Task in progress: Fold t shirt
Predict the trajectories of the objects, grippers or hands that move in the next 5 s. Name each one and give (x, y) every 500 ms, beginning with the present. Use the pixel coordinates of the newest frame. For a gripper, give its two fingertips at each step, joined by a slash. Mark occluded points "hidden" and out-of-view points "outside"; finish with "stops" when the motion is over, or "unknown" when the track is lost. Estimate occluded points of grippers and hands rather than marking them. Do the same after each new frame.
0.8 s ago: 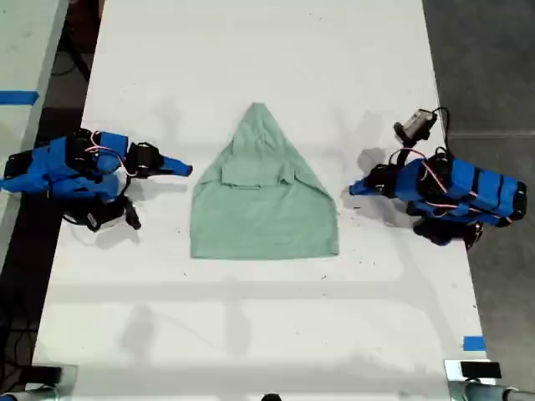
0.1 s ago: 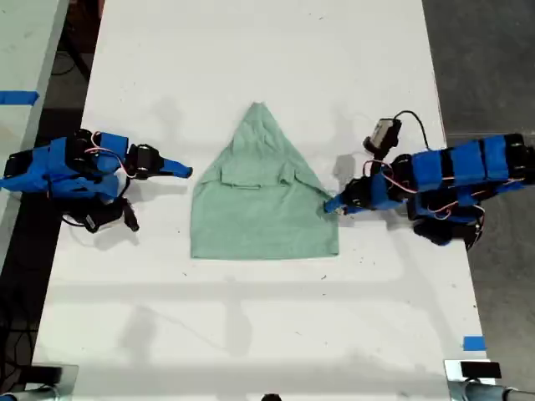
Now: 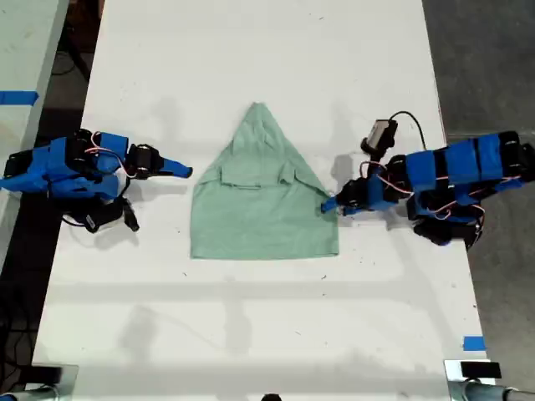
green t-shirt: (263, 199) (266, 200) (259, 199) (253, 197) stops
robot's right gripper: (340, 209)/(354, 213) (334, 211)/(335, 211) (300, 206)/(300, 206) (260, 208)/(265, 208) (314, 199)/(315, 199) (351, 209)/(351, 209) stops

